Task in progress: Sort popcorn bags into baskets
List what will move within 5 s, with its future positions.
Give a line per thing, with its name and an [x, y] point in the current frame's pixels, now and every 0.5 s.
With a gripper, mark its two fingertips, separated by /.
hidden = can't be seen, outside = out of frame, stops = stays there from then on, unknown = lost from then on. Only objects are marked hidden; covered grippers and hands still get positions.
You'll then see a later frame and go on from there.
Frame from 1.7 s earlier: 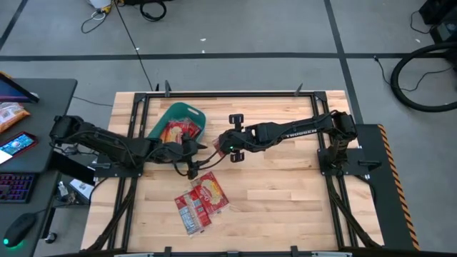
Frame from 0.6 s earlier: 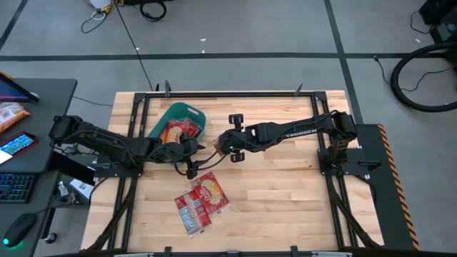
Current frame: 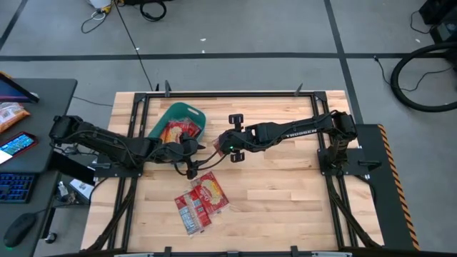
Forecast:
red popcorn bag: [224, 146] [224, 146] [224, 146] [222, 145] [220, 145] [218, 146] [212, 146] [202, 144] [189, 134] [178, 126] [176, 124]
robot's left gripper: [205, 149]/[208, 161] [205, 149]/[208, 161] [205, 149]/[209, 161] [206, 148]/[209, 160] [211, 143]/[216, 154] [212, 137]/[217, 146] [214, 141]/[214, 142] [201, 140]/[201, 140] [184, 130]/[184, 130] [177, 120]/[177, 120] [175, 113]/[175, 113]
robot's right gripper: [227, 135]/[227, 135] [226, 135]/[226, 135] [226, 135]/[226, 135] [226, 135]/[226, 135] [222, 135]/[222, 135] [220, 138]/[220, 138] [220, 139]/[220, 137] [233, 140]/[234, 134] [242, 140]/[243, 136] [243, 138]/[244, 134] [242, 134]/[242, 129]

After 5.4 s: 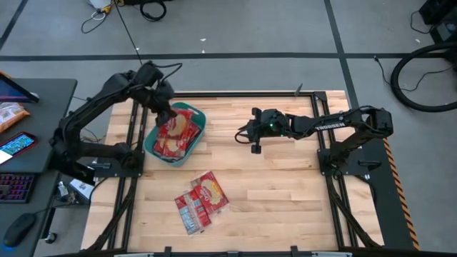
red popcorn bag: [176, 124] [171, 133] [169, 139] stops
red popcorn bag: [210, 193] [210, 193] [210, 193] [210, 193] [210, 193] [210, 193] [210, 193] [210, 193] [212, 189] [220, 172] [227, 159]
robot's left gripper: [177, 116]/[177, 117] [175, 126]/[175, 126] [171, 125]/[172, 128] [178, 102]/[182, 109] [190, 132]/[190, 140] [195, 142]/[194, 152] [190, 153]/[188, 162] [192, 155]/[189, 164] stops
robot's right gripper: [238, 135]/[238, 130] [240, 137]/[240, 133] [239, 137]/[239, 133] [238, 136]/[238, 131] [234, 143]/[234, 138] [224, 151]/[224, 146] [210, 163]/[211, 158] [202, 174]/[202, 169] [206, 183]/[206, 178] [226, 158]/[227, 154] [230, 148]/[232, 144]

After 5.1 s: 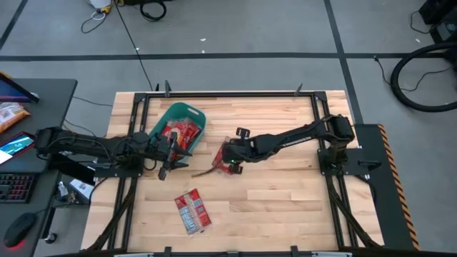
robot's left gripper: [192, 156]/[189, 165] [192, 149]/[191, 158] [192, 147]/[191, 156] [192, 146]/[191, 156] [192, 146]/[191, 156] [192, 146]/[191, 156] [192, 146]/[191, 156] [192, 146]/[191, 156] [201, 150]/[200, 159] [209, 151]/[209, 160] [213, 154]/[211, 166]
robot's right gripper: [230, 151]/[231, 146] [230, 169]/[230, 163] [228, 174]/[226, 161] [228, 180]/[225, 167] [231, 176]/[229, 169] [232, 175]/[232, 175] [231, 171]/[231, 171] [233, 170]/[233, 170] [234, 168]/[234, 168] [233, 167]/[233, 167] [235, 165]/[235, 165]

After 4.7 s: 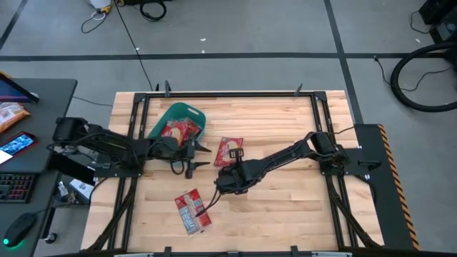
robot's left gripper: [212, 152]/[211, 163] [213, 154]/[211, 166] [213, 158]/[211, 171] [220, 159]/[218, 171] [223, 153]/[223, 164] [223, 155]/[223, 158] [219, 156]/[219, 157] [219, 158]/[219, 159] [219, 162]/[219, 163] [217, 154]/[217, 161] [202, 147]/[203, 156]
robot's right gripper: [234, 167]/[234, 166] [232, 164]/[232, 164] [231, 160]/[231, 160] [231, 159]/[231, 159] [230, 160]/[230, 160] [227, 163]/[228, 162] [235, 164]/[236, 157] [232, 163]/[232, 155] [227, 160]/[227, 156] [227, 159]/[228, 158] [230, 154]/[230, 152]

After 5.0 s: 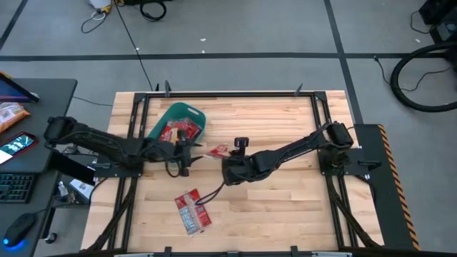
red popcorn bag: [221, 153] [209, 146] [199, 142] [192, 144] [185, 134] [181, 131] [176, 128] stops
robot's left gripper: [202, 147]/[203, 156] [190, 140]/[192, 150] [177, 135]/[179, 144] [169, 132]/[170, 142] [168, 136]/[167, 146] [169, 136]/[168, 146] [169, 136]/[168, 147] [177, 146]/[177, 155] [188, 151]/[187, 160] [193, 160]/[191, 169] [205, 169]/[203, 178]
robot's right gripper: [230, 154]/[230, 152] [216, 148]/[216, 146] [204, 142]/[204, 140] [195, 148]/[195, 147] [192, 131]/[192, 130] [182, 126]/[182, 125] [182, 131]/[181, 125] [201, 161]/[198, 154] [223, 163]/[222, 158] [233, 162]/[232, 157] [237, 155]/[237, 150]

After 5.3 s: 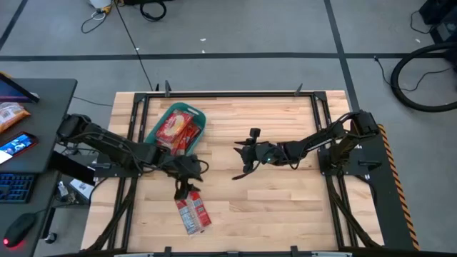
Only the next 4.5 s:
red and blue popcorn bag: [193, 212] [193, 212] [201, 201] [208, 189] [209, 186] [213, 185] [218, 184] stops
robot's left gripper: [202, 183]/[200, 191] [188, 209]/[187, 217] [189, 211]/[188, 219] [204, 187]/[204, 195] [199, 181]/[200, 189] [208, 179]/[208, 187] [212, 174]/[212, 183] stops
robot's right gripper: [234, 148]/[235, 142] [231, 155]/[231, 149] [230, 157]/[230, 152] [231, 165]/[231, 159] [235, 178]/[234, 172] [228, 186]/[227, 180] [231, 191]/[228, 184] [230, 190]/[225, 181] [228, 189]/[223, 183] [226, 188]/[226, 188]

